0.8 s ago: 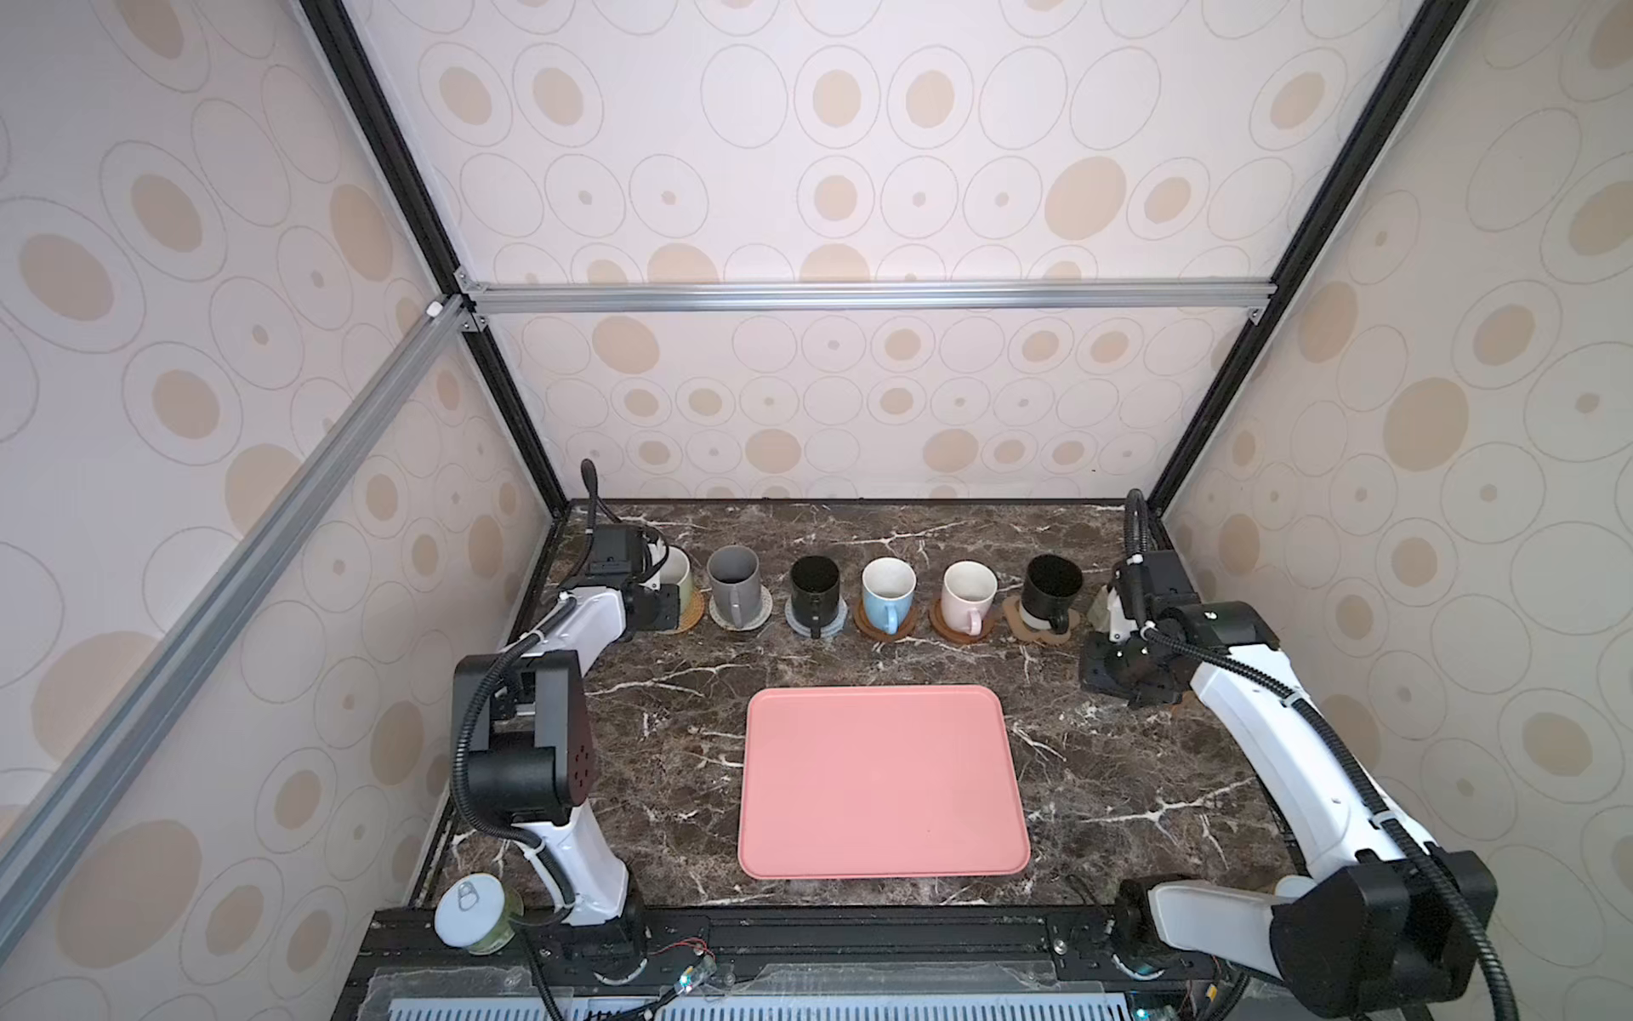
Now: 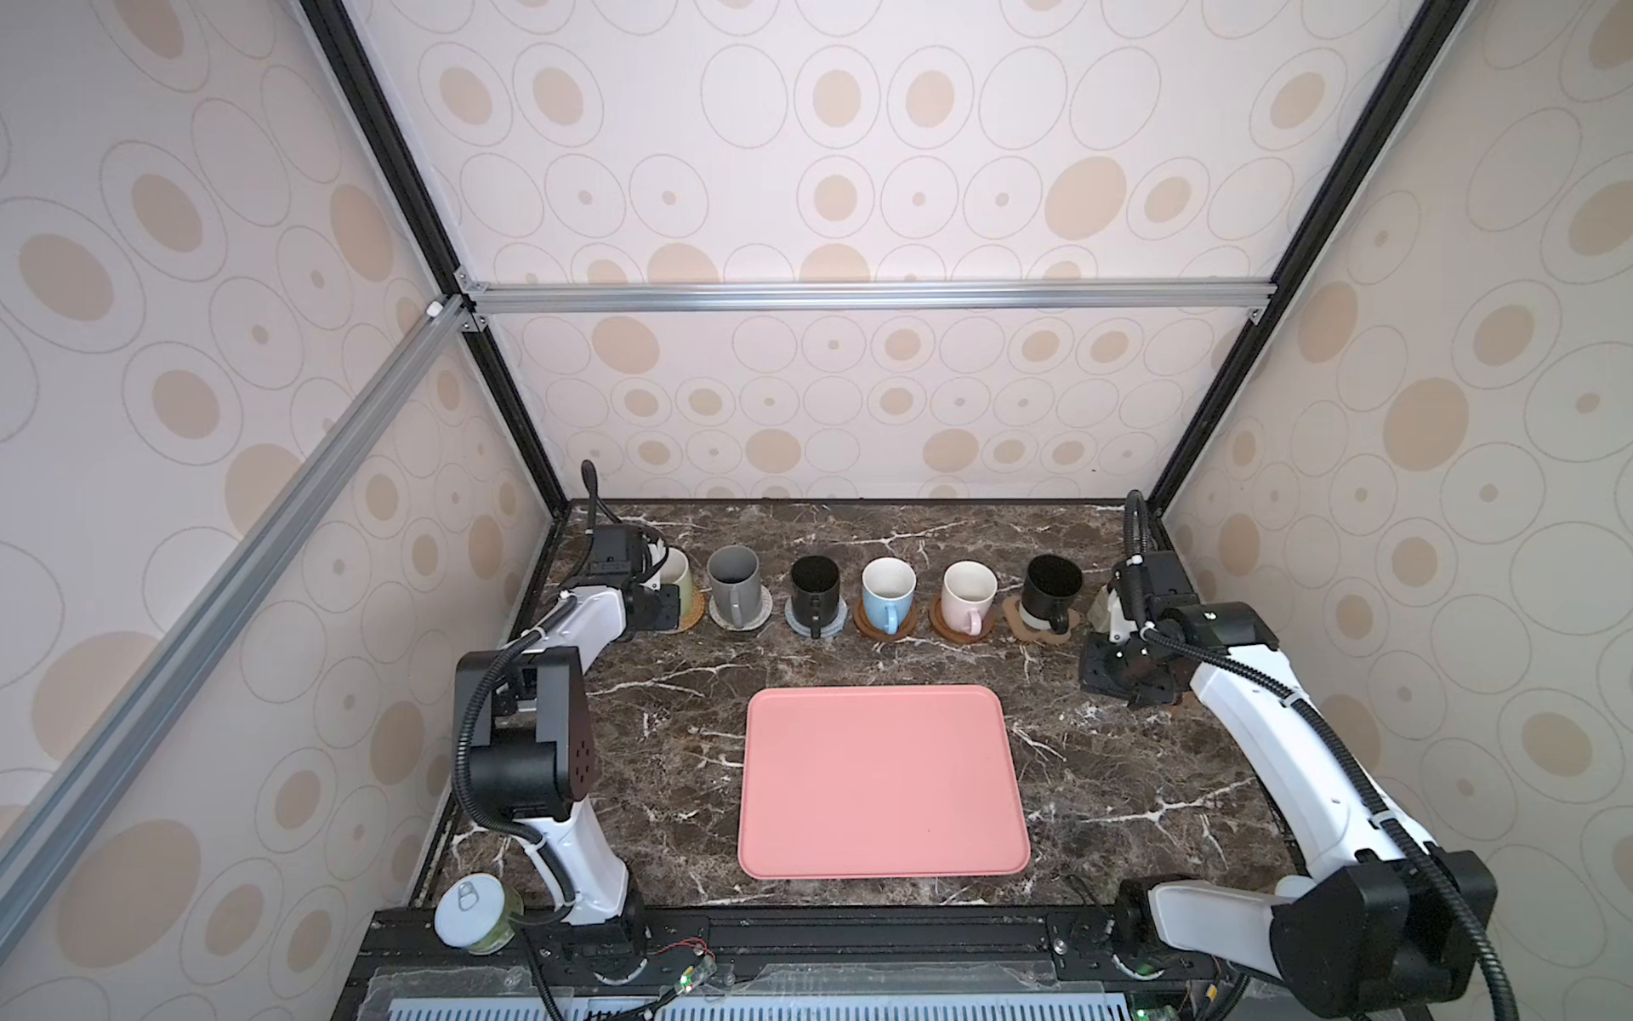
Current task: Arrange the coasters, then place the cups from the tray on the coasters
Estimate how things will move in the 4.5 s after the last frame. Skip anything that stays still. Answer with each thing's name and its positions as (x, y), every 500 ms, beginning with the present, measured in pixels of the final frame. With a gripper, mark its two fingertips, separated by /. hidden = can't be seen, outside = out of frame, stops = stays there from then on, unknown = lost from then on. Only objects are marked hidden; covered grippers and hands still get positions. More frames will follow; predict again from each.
left gripper: (646, 579)/(666, 587) (640, 574)/(661, 579) (617, 544)/(638, 544) (600, 569)/(628, 567) (606, 589)/(631, 587) (612, 610)/(634, 607) stops
right gripper: (1110, 679)/(1125, 684) (1113, 676)/(1128, 682) (1123, 661)/(1140, 666) (1123, 618)/(1143, 623) (1123, 611)/(1144, 617) (1123, 605)/(1145, 612) (1114, 601)/(1139, 609) (1102, 600)/(1130, 607) stops

